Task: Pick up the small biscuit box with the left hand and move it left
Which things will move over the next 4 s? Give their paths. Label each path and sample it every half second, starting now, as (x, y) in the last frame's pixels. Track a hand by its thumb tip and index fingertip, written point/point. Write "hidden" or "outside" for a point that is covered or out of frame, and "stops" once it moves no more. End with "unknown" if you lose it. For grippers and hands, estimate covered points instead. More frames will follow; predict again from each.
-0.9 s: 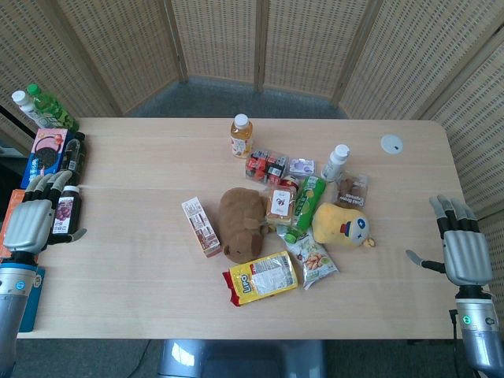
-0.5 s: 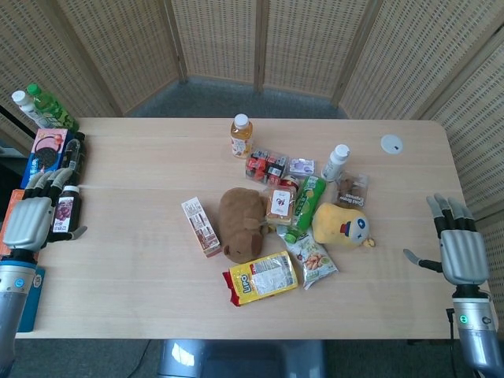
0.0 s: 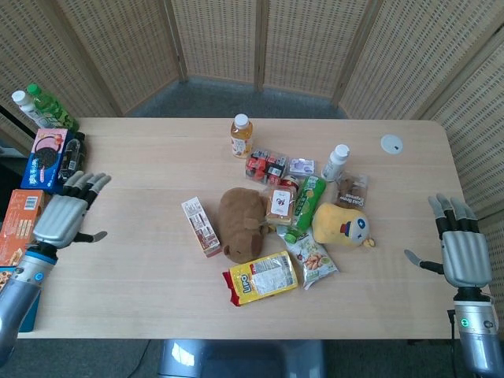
small red and white biscuit box: (202, 227) (202, 227) (202, 227) (202, 227) (195, 221) (176, 206) (134, 168) (128, 151) (132, 140)
left robot hand: (106, 233)/(110, 177) (159, 235)/(179, 189) (189, 231)/(212, 193) (192, 229)/(208, 202) (185, 223)/(195, 197) (164, 210)/(168, 184) (122, 178)/(123, 148) (116, 164)/(115, 130) (120, 154)/(119, 117)
right robot hand: (406, 251)/(430, 198) (417, 254)/(445, 199) (430, 257)/(463, 203) (431, 257)/(463, 203) (429, 257)/(462, 203) (424, 256)/(456, 203) (414, 256)/(442, 203) (420, 261)/(450, 208) (426, 265)/(460, 212)

